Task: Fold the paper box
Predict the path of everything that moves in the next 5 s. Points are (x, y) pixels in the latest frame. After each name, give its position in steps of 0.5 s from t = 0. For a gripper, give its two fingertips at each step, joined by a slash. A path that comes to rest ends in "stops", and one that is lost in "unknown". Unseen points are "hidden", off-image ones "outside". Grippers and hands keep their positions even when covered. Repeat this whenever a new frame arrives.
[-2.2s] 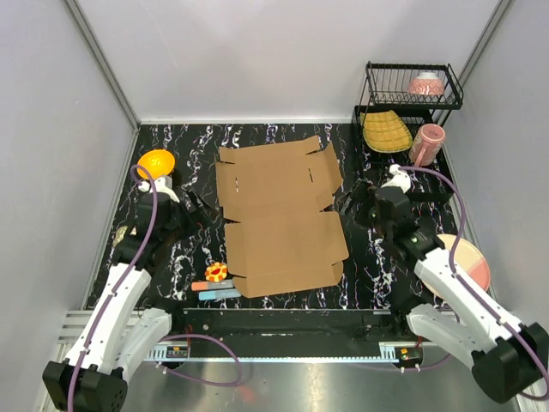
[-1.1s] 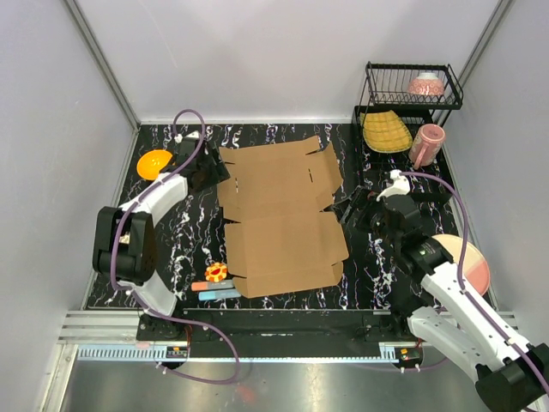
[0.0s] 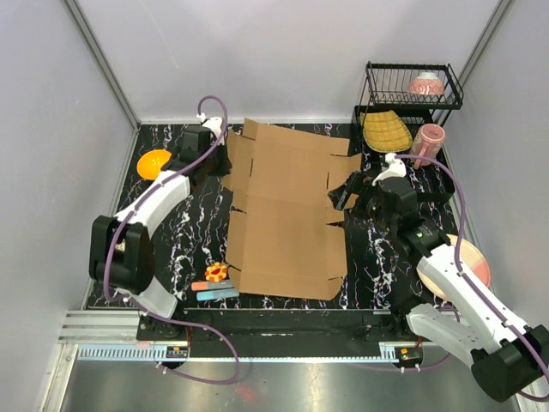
brown cardboard box: (289, 211) (298, 243) (294, 249) stops
robot's left gripper: (230, 165)/(230, 165) (239, 199)/(239, 199) (209, 156)/(237, 157) (251, 142)/(276, 141) (249, 164)/(270, 165) (252, 167)/(266, 168) (259, 177)/(261, 177) (252, 169)/(264, 171) (227, 153)/(245, 142) (219, 165)/(239, 150) (240, 155)/(262, 148)
robot's right gripper: (330, 193)/(355, 199) (331, 194)/(357, 200) (334, 195)/(360, 201) (335, 200)/(361, 206) (329, 204)/(355, 210) (328, 205)/(354, 210) (327, 205)/(354, 211) (328, 192)/(355, 197) stops

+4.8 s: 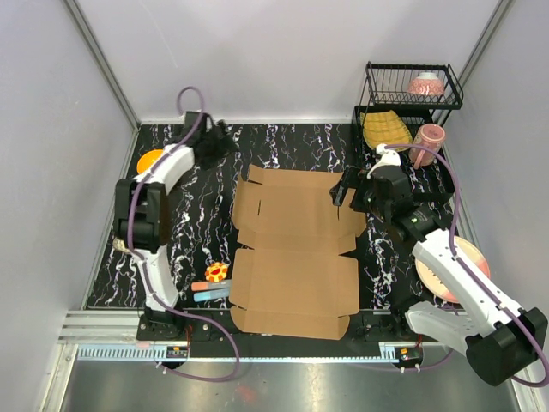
brown cardboard box: (295, 252) (295, 252) (296, 253) (300, 255) (302, 261) (299, 251) (300, 252) (301, 255) (301, 256) (295, 261) (288, 265)
robot's left gripper: (218, 162)/(239, 149) (238, 170)/(260, 167) (249, 173)/(255, 173) (256, 171)/(256, 171) (253, 179)/(253, 179) (256, 160)/(256, 160) (255, 169)/(255, 169) (256, 171)/(256, 171) (258, 173)/(258, 173) (254, 175)/(255, 175) (231, 154)/(252, 156)
robot's right gripper: (331, 190)/(359, 195) (330, 191)/(358, 195) (329, 193)/(357, 197) (329, 193)/(357, 197) (330, 188)/(357, 192) (324, 178)/(351, 181) (307, 172)/(332, 162) (288, 171)/(304, 150) (280, 174)/(289, 160) (281, 175)/(282, 173) (288, 180)/(288, 180)

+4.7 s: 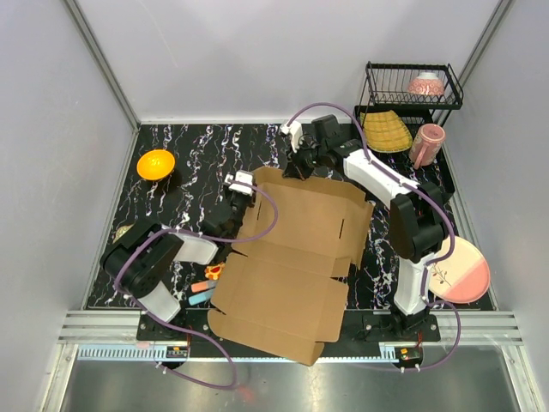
brown cardboard box: (291, 264) (285, 266) (282, 266) (280, 266) (278, 268) (278, 265) (278, 265) (278, 268) (280, 263) (284, 257) (288, 254)
yellow and red flower toy: (215, 271) (208, 259) (203, 251) hidden hidden hidden hidden (201, 250) (201, 250) hidden (201, 250)
orange and grey highlighter: (211, 284) (205, 276) (200, 271) (198, 270) (197, 269) (197, 269) hidden hidden (197, 269) stops
blue highlighter: (208, 294) (202, 290) (197, 286) (195, 283) stops
robot's left gripper: (243, 172)/(254, 175) (225, 153)/(247, 154) (224, 186)/(241, 186) (231, 227)/(245, 224) (236, 232)/(250, 230) (245, 226)/(251, 225) (264, 237)/(267, 238) (251, 239)/(266, 243) (223, 189)/(244, 187) (240, 185)/(259, 186) (248, 186)/(263, 187)
robot's right gripper: (283, 175)/(283, 175) (293, 180)/(293, 180) (310, 187)/(310, 187) (308, 188)/(308, 188) (304, 190)/(304, 190) (306, 190)/(306, 190) (306, 188)/(306, 188) (302, 191)/(302, 191) (303, 191)/(303, 191) (302, 185)/(302, 185) (304, 184)/(304, 184)

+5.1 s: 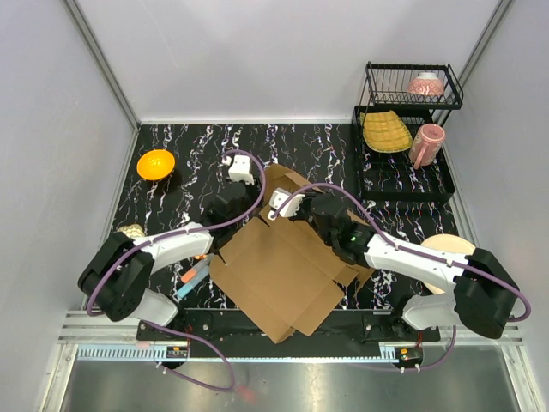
brown cardboard box: (289, 254) (290, 257) (290, 257) (290, 257) (292, 258) (299, 261) stops
robot's left gripper: (254, 182)/(262, 183) (258, 189)/(259, 189) (253, 190)/(262, 191) (259, 190)/(259, 190) (263, 199)/(263, 199) (271, 210)/(271, 210) (276, 213)/(276, 213) (279, 215)/(279, 215) (257, 212)/(268, 213) (257, 202)/(265, 201) (278, 200)/(286, 201)
robot's right gripper: (305, 186)/(305, 186) (303, 190)/(303, 190) (300, 191)/(300, 191) (302, 192)/(302, 192) (303, 189)/(303, 189) (304, 194)/(304, 194) (309, 198)/(310, 198) stops

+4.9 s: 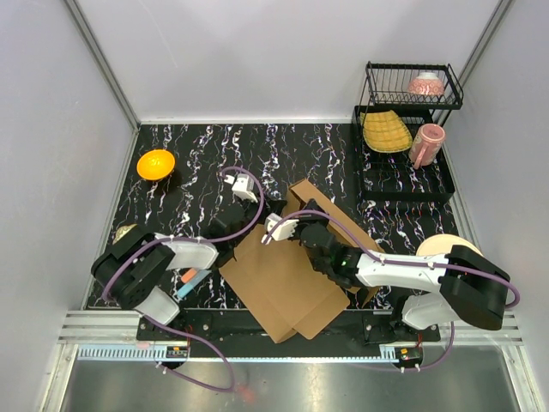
brown cardboard box: (299, 259) (300, 259) (299, 258) (298, 257) (299, 258) (302, 258) (305, 259) (307, 259) (309, 257) (309, 254) (308, 249)
robot's left gripper: (277, 200)/(285, 200) (277, 213)/(287, 216) (278, 200)/(298, 207) (289, 198)/(299, 203) (288, 196)/(304, 204) (297, 197)/(301, 199) (299, 199)/(299, 199) (293, 196)/(293, 196) (280, 195)/(280, 195) (271, 201)/(272, 201) (264, 201)/(264, 201)
robot's right gripper: (310, 201)/(310, 201) (310, 201)/(310, 201) (311, 200)/(311, 200) (314, 199)/(314, 199) (313, 199)/(313, 199) (309, 199)/(309, 199) (302, 206)/(307, 196) (296, 219)/(310, 198) (306, 208)/(331, 190) (306, 207)/(326, 197) (353, 192)/(373, 193)

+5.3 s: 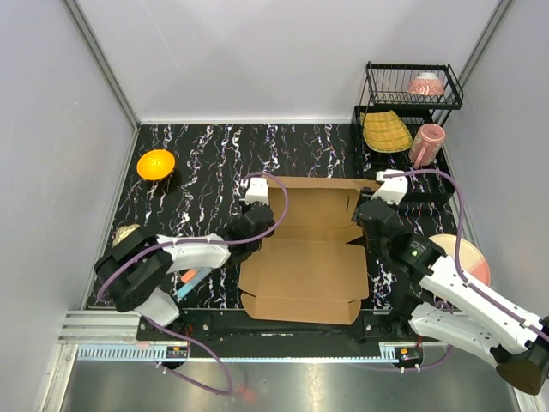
robot's right gripper: (360, 199)/(377, 202) (379, 213)/(395, 221) (373, 209)/(380, 213) (369, 218)/(369, 218) (352, 217)/(352, 217) (328, 216)/(328, 216) (328, 219)/(339, 221) (358, 200)/(373, 203) (362, 210)/(374, 214) (345, 206)/(359, 210) (336, 200)/(357, 204)

